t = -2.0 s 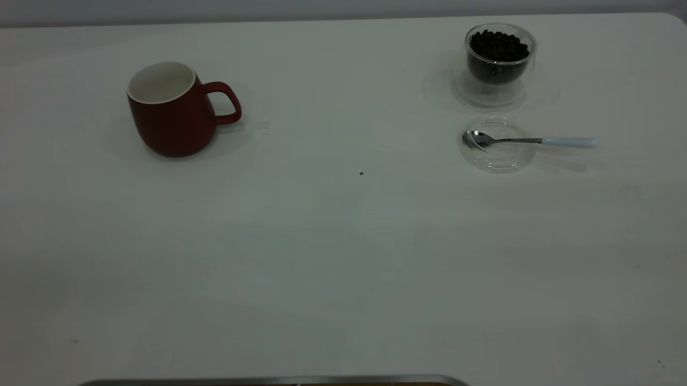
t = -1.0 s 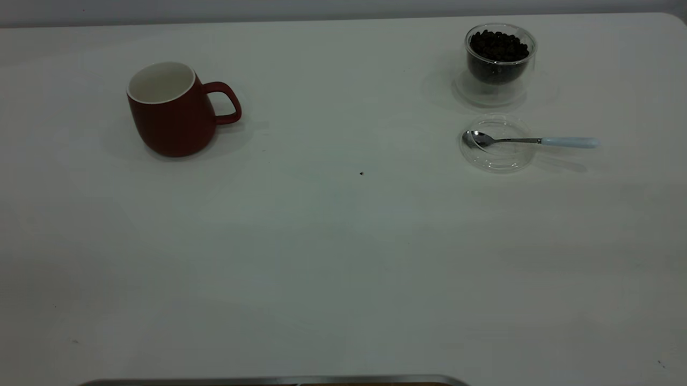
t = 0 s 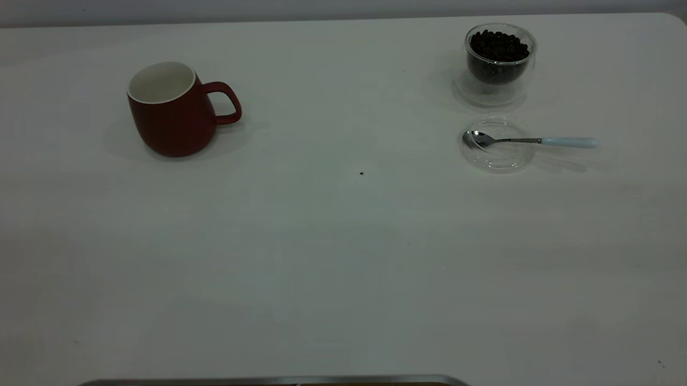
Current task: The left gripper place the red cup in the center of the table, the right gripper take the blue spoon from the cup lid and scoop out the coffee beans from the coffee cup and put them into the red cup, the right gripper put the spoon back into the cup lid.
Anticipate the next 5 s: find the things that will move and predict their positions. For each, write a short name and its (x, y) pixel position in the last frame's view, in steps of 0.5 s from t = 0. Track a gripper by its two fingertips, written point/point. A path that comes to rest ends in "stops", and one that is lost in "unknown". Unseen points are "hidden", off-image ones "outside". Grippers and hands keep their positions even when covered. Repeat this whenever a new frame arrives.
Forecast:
robot's left gripper: outside outside outside outside outside/(18, 38) (7, 20)/(34, 58) (69, 29)/(92, 64) (59, 52)/(83, 85) (86, 68)/(107, 102) (73, 76)/(98, 105) (49, 90)/(54, 106)

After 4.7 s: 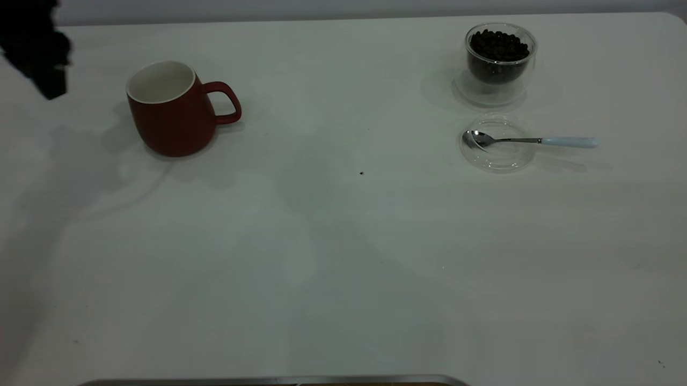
red cup: (178, 108) (178, 108) (178, 108) (182, 108) (202, 107) (221, 107) (246, 109) (279, 115) (311, 121) (325, 123) (331, 123)
robot's left gripper: (37, 65)/(60, 89) (62, 99)/(62, 116) (85, 80)/(98, 105) (91, 77)/(103, 108) (118, 88)/(120, 121) (170, 101)/(167, 135) (202, 97)/(191, 132) (240, 105)/(228, 139) (276, 113)/(266, 149) (279, 117)/(276, 153) (250, 80)/(254, 113)

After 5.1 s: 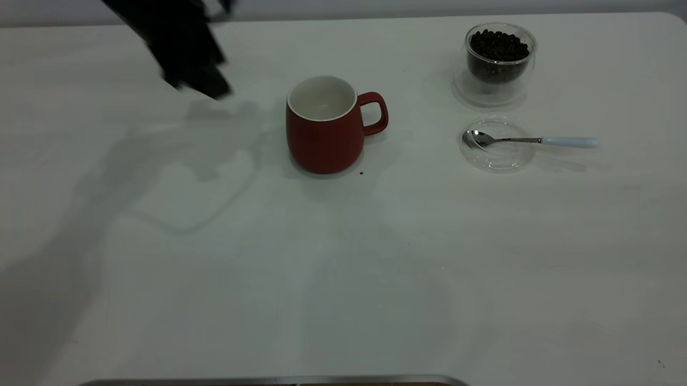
robot's left gripper: (220, 62)/(226, 94) outside outside outside outside outside outside stops

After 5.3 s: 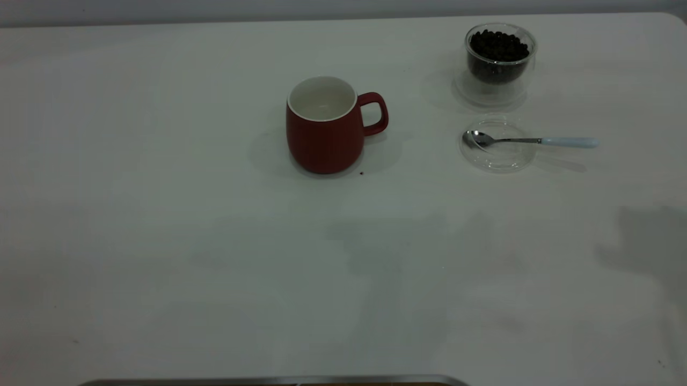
robot's right gripper: outside outside outside (676, 38)/outside (632, 5)/(653, 29) (625, 88)/(643, 112) (600, 118)/(614, 144) (595, 128)/(612, 155) (581, 127)/(596, 158) (555, 125)/(569, 154) (545, 134)/(558, 162)

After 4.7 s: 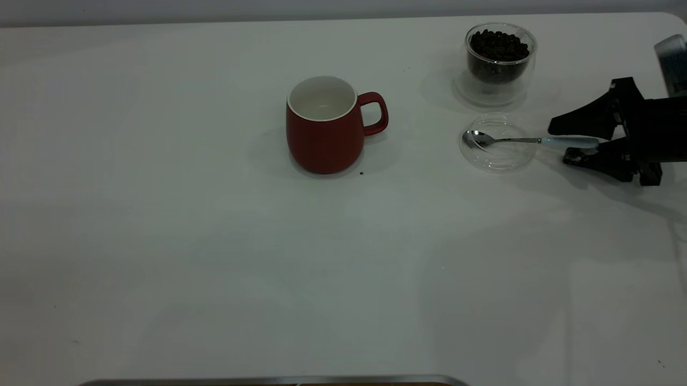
blue-handled spoon: (530, 140) (530, 140) (530, 140) (529, 141) (528, 141) (527, 140) (527, 105) (531, 19) hidden (560, 19) (551, 29)
robot's right gripper: (548, 128)/(562, 157) (545, 136)/(558, 162) (545, 133)/(558, 159) (545, 134)/(554, 154) (544, 138)/(553, 157) (545, 141)/(548, 147) (554, 138)/(557, 143) (602, 22)/(605, 27) outside outside (574, 10)/(579, 13)

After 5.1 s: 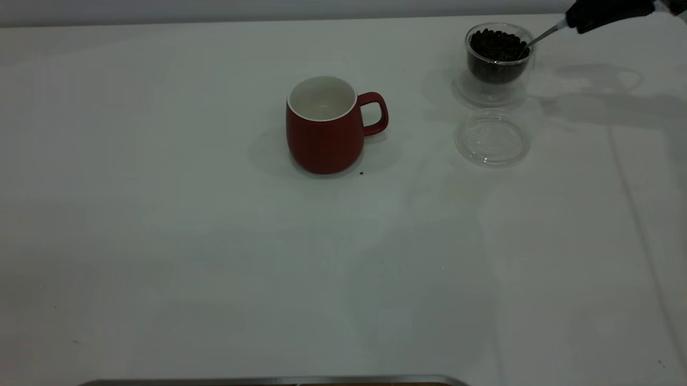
blue-handled spoon: (549, 32) (537, 43) (544, 45) (545, 41) (551, 42) (558, 40) (556, 36) (554, 32) (554, 36) (561, 30) (560, 15)
robot's right gripper: (567, 17)/(572, 21) (552, 31)/(557, 34) (569, 35)/(573, 40) (563, 29)/(567, 34) (573, 30)/(576, 35) (573, 32)/(576, 37) (574, 26)/(577, 32) (582, 20)/(584, 26) (575, 32)/(576, 38) (582, 23)/(583, 30) (582, 10)/(583, 17)

